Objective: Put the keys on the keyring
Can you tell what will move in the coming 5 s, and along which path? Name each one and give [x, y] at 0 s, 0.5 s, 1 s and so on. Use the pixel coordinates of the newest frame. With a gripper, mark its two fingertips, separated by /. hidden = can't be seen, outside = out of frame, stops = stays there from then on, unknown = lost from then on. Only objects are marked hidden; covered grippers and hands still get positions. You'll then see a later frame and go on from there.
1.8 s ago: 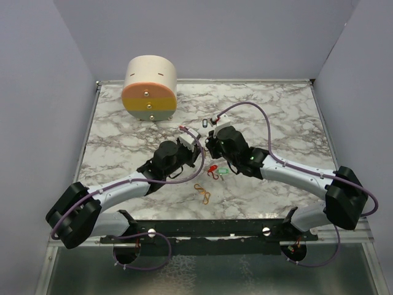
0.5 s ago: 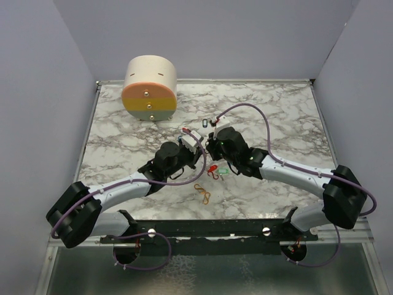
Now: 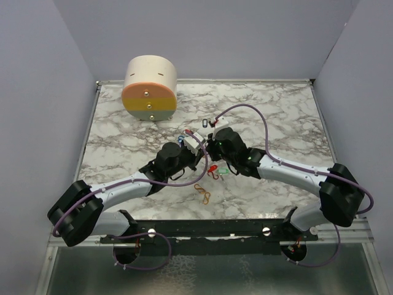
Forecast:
key with yellow tag: hidden hidden [207, 153] [208, 152] hidden hidden hidden [176, 145] stops
black S-shaped clip: hidden hidden [208, 144] [208, 143] hidden hidden hidden [179, 144] stops
robot's left gripper: [206, 152]/[206, 152] [206, 152]/[206, 152] [204, 148]/[210, 153] [190, 141]/[202, 148] [169, 137]/[189, 141] [163, 138]/[184, 141] [162, 138]/[183, 141] [163, 140]/[183, 142] [171, 149]/[189, 151] [171, 151]/[190, 153] [171, 152]/[189, 155]
robot's right gripper: [207, 148]/[208, 148] [206, 147]/[207, 147] [208, 144]/[209, 144] [208, 143]/[209, 143] [196, 143]/[197, 142] [181, 141]/[182, 140] [176, 139]/[182, 137] [182, 146]/[192, 143] [200, 162]/[209, 158] [197, 180]/[205, 174] [195, 191]/[202, 184]

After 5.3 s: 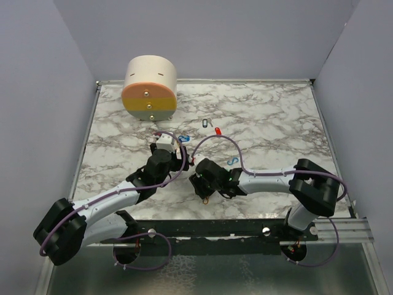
key with green tag: hidden hidden hidden [222, 172] [222, 172] [222, 172] [222, 172] [222, 172] hidden [223, 163] [225, 163]
orange S-shaped clip: hidden [199, 191] hidden [232, 141] [241, 141] [240, 142] [240, 143] [239, 144] [236, 149] hidden hidden
robot's left gripper: [170, 153]/[189, 155] [169, 153]/[188, 155] [173, 151]/[190, 153] [200, 155]/[213, 162] [212, 161]/[218, 164] [214, 164]/[219, 168] [215, 167]/[219, 170] [217, 169]/[217, 169] [220, 160]/[220, 160] [222, 159]/[222, 159] [225, 159]/[225, 159]
robot's right gripper: [196, 192]/[202, 186] [198, 189]/[199, 188] [204, 168]/[205, 168] [231, 140]/[233, 140] [241, 139]/[242, 139] [241, 140]/[242, 140] [241, 141]/[242, 141] [241, 142]/[242, 142] [235, 150]/[236, 150] [229, 153]/[230, 153] [228, 155]/[229, 154]

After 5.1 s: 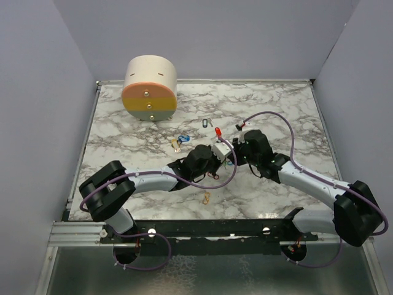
robot's left gripper: [225, 159]/[225, 159] [225, 159]/[225, 159] [226, 158]/[226, 158] [226, 158]/[226, 158] [227, 159]/[227, 159] [227, 159]/[227, 159] [227, 158]/[227, 158] [222, 155]/[222, 155] stops

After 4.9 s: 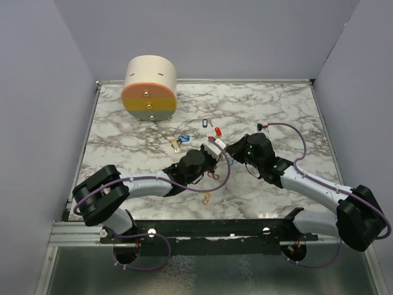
key with green tag: hidden hidden hidden [223, 157] hidden hidden hidden [176, 159] [176, 159] hidden hidden
orange S-shaped clip: hidden hidden hidden [223, 153] hidden hidden hidden [181, 159] [181, 159] hidden hidden
robot's left gripper: [221, 152]/[221, 152] [222, 152]/[222, 152] [222, 151]/[222, 152] [224, 148]/[224, 148] [204, 137]/[204, 137] [184, 139]/[184, 139] [175, 140]/[184, 141] [172, 139]/[189, 141] [178, 145]/[196, 148] [178, 148]/[195, 152] [177, 149]/[195, 153]
robot's right gripper: [226, 148]/[227, 149] [226, 147]/[228, 149] [228, 139]/[236, 147] [239, 139]/[252, 146] [238, 142]/[254, 145] [233, 147]/[249, 148] [229, 148]/[243, 148] [227, 148]/[240, 148] [217, 139]/[224, 138] [214, 135]/[219, 134] [215, 135]/[219, 134]

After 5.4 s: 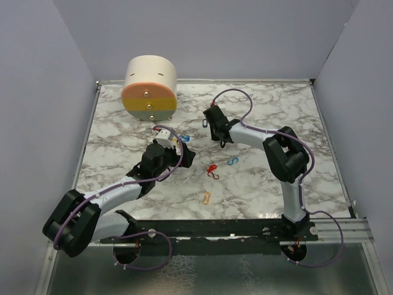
orange S-shaped clip: [206, 198] [206, 198] [206, 198] hidden hidden hidden hidden hidden hidden [222, 146] [223, 145]
key with red tag: hidden hidden hidden hidden [236, 139] [236, 139] [238, 143] [238, 149] [231, 151] [227, 151] [227, 151]
robot's left gripper: [177, 149]/[195, 153] [178, 152]/[196, 156] [190, 161]/[207, 168] [198, 183]/[214, 192] [199, 191]/[212, 198] [202, 194]/[212, 200] [206, 197]/[206, 198] [208, 172]/[208, 172] [213, 148]/[213, 148] [220, 146]/[220, 146] [221, 145]/[222, 145]
robot's right gripper: [217, 136]/[219, 136] [221, 135]/[222, 135] [231, 130]/[231, 130] [239, 131]/[240, 131] [239, 134]/[240, 134] [239, 134]/[240, 134] [240, 136]/[241, 136] [239, 144]/[240, 144] [232, 146]/[233, 146] [226, 148]/[226, 147] [225, 148]/[225, 148]

